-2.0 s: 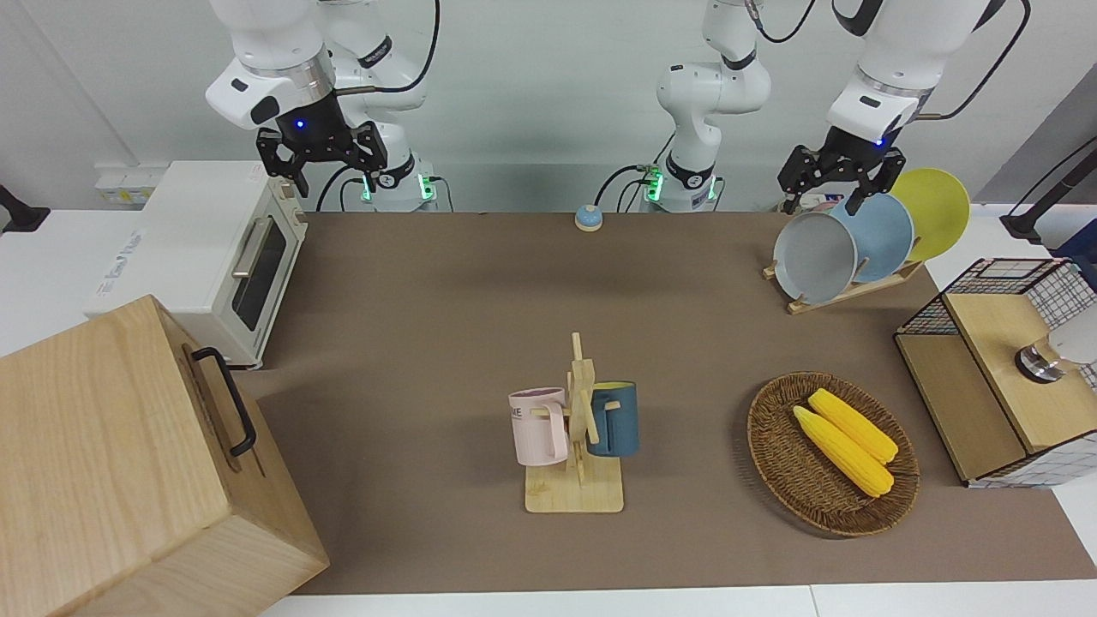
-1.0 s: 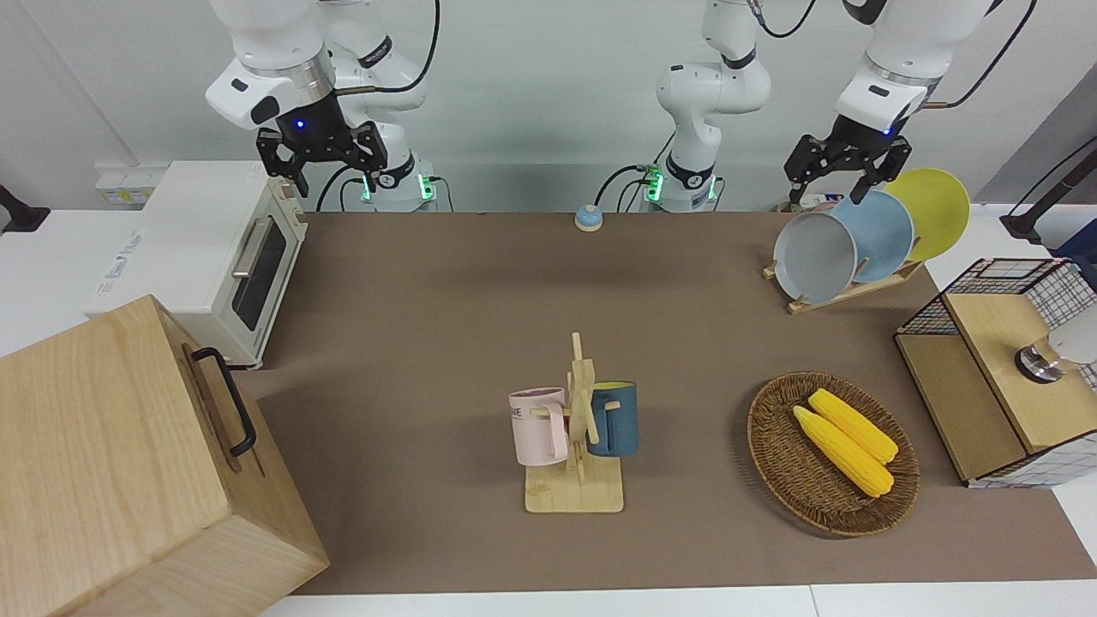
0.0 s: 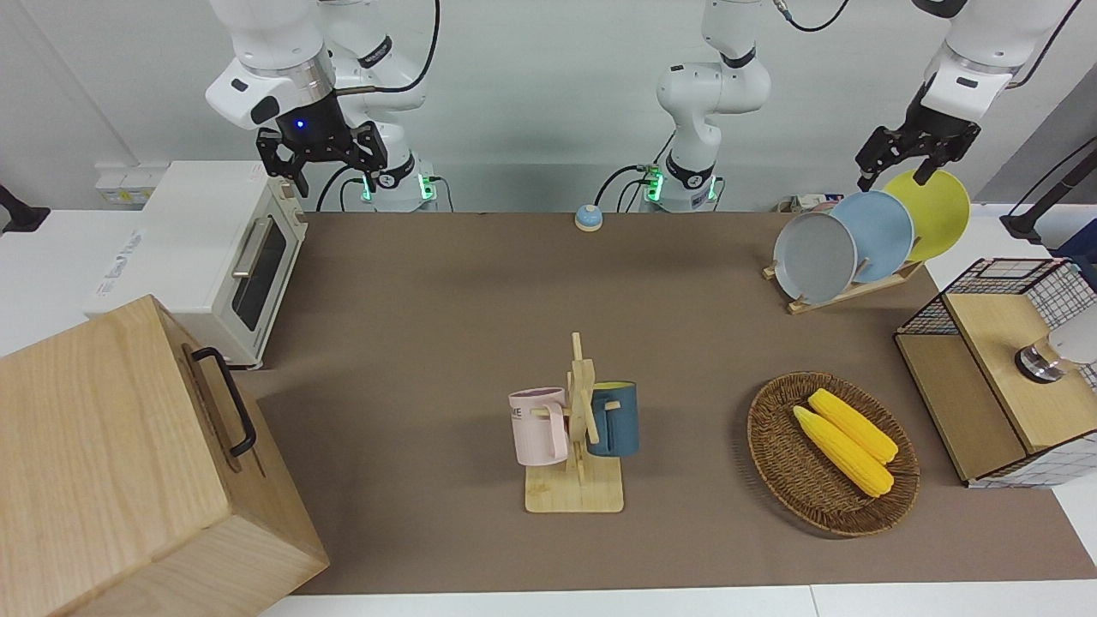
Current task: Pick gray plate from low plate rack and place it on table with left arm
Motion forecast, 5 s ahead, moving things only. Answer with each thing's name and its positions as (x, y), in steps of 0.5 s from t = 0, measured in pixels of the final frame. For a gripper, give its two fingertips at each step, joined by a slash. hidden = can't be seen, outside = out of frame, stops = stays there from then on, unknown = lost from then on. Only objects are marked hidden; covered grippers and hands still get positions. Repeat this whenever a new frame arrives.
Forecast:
gray plate: (814, 257) (814, 257) (814, 257) (814, 257) (814, 257) (814, 257) (814, 257) (815, 256) (823, 242) (803, 230) (784, 218)
right gripper: (864, 190)/(919, 183) (852, 205)/(905, 198) (830, 234)/(879, 226) (816, 252)/(862, 244) (812, 255)/(858, 247) (816, 255)/(849, 249) (826, 254)/(831, 254) (827, 253)/(832, 253) (836, 240)/(842, 238) (818, 226)/(823, 227) (800, 213)/(805, 216)

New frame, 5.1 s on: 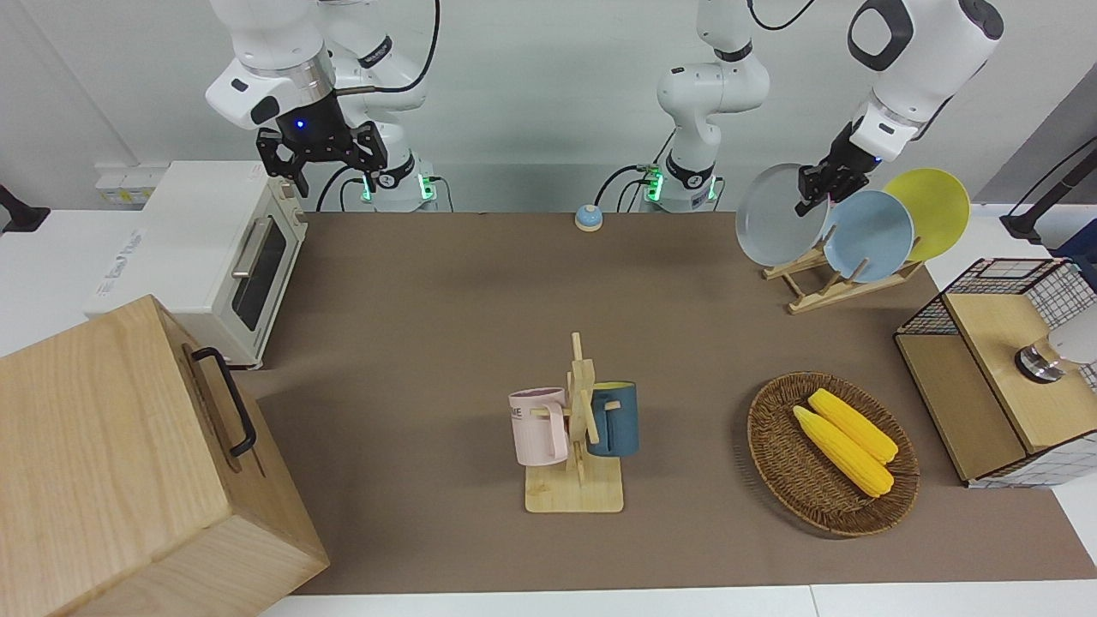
gray plate: (782, 216) (752, 226) (723, 236) (697, 248) (687, 270) (686, 274) (691, 282) stops
right gripper: (797, 211)/(802, 214) (767, 223)/(772, 227) (737, 235)/(741, 240) (710, 250)/(714, 255) (699, 271)/(702, 276) (695, 270)/(706, 280) (702, 269)/(729, 288) (718, 272)/(752, 291) (746, 259)/(787, 276) (785, 230)/(838, 241) (802, 204)/(860, 213)

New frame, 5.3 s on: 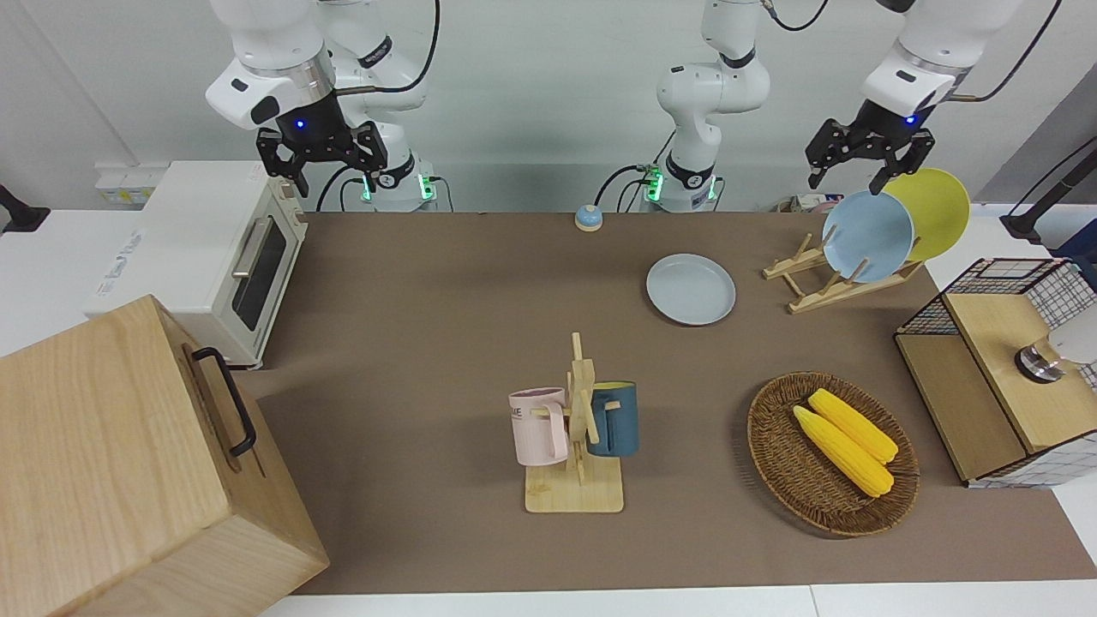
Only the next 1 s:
right gripper: (812, 187)/(874, 194) (791, 203)/(854, 210) (770, 219)/(833, 226)

